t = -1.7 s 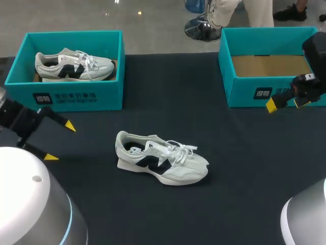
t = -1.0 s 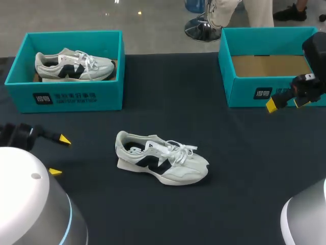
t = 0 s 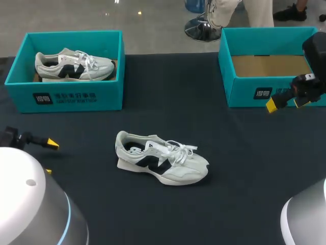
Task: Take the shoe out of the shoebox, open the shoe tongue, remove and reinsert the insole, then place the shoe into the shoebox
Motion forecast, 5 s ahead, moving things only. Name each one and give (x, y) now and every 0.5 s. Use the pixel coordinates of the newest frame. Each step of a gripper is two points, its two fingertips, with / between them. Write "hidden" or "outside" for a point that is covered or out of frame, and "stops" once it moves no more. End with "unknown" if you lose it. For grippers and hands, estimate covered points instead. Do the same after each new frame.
robot's left gripper: (57, 149)/(51, 171) (59, 150)/(52, 172) (59, 150)/(52, 172) (61, 148)/(54, 171) (92, 146)/(87, 169) (110, 145)/(105, 166) (121, 141)/(115, 162) (128, 143)/(120, 164) (129, 145)/(122, 162) (130, 146)/(124, 163) (128, 149)/(125, 167)

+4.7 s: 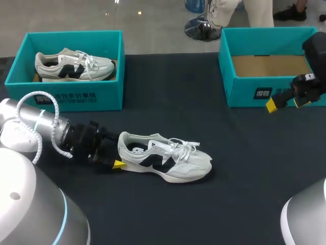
robot's left gripper: (129, 147)/(125, 165) (126, 151)/(124, 169) (125, 154)/(125, 172) (126, 155)/(126, 173) stops
robot's right gripper: (270, 110)/(294, 105) (270, 110)/(294, 105) (270, 110)/(294, 105) (270, 110)/(294, 105) (270, 110)/(294, 105) (270, 110)/(294, 105) (270, 110)/(294, 105) (263, 119)/(290, 115) (222, 128)/(253, 123) (201, 128)/(231, 120) (189, 125)/(221, 120)

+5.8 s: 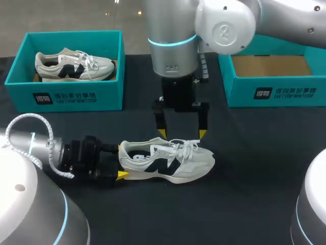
robot's right gripper: (167, 137)/(198, 137) (167, 137)/(198, 137) (153, 142)/(183, 140) (146, 148)/(174, 145) (143, 153)/(169, 147) (148, 155)/(173, 148) (157, 154)/(176, 150) (175, 149)/(176, 148) (184, 146)/(185, 146) (181, 145)/(189, 144) (175, 148)/(184, 147)

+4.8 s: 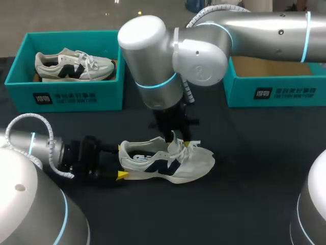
robot's right gripper: (176, 147)/(185, 146) (180, 146)/(180, 146) (188, 144)/(189, 144) (194, 147)/(195, 148) (182, 142)/(199, 146) (168, 132)/(198, 133) (155, 133)/(182, 121) (156, 139)/(174, 116) (149, 135)/(156, 109) (156, 136)/(157, 110) (152, 133)/(153, 124)

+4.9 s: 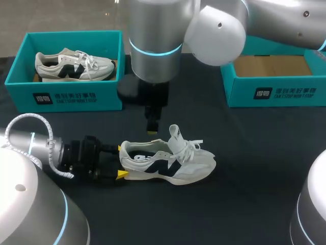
black insole with white logo: (168, 165) (168, 165) (168, 165) (168, 165) (168, 165) (168, 165) (167, 165) (167, 167) (167, 166) (166, 162) (165, 158)
robot's right gripper: (153, 133)/(154, 120) (150, 139)/(150, 139) (153, 145)/(153, 145) (155, 146)/(155, 146) (156, 152)/(156, 152) (154, 158)/(156, 151) (153, 163)/(155, 156) (152, 163)/(152, 163) (151, 161)/(151, 160) (156, 150)/(156, 150) (155, 143)/(155, 143)

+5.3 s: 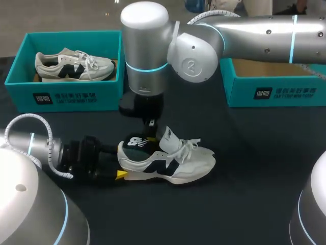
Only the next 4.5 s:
black insole with white logo: (162, 156) (161, 155) (157, 153) (150, 150) (149, 150) (149, 150) (149, 150) (149, 149) (142, 138) (135, 104)
robot's right gripper: (152, 141)/(152, 140) (152, 138)/(152, 138) (147, 137)/(147, 137) (138, 135)/(138, 133) (143, 141)/(145, 127) (142, 146)/(144, 132) (142, 144)/(143, 139) (142, 140)/(142, 140) (137, 130)/(137, 130) (133, 95)/(133, 95)

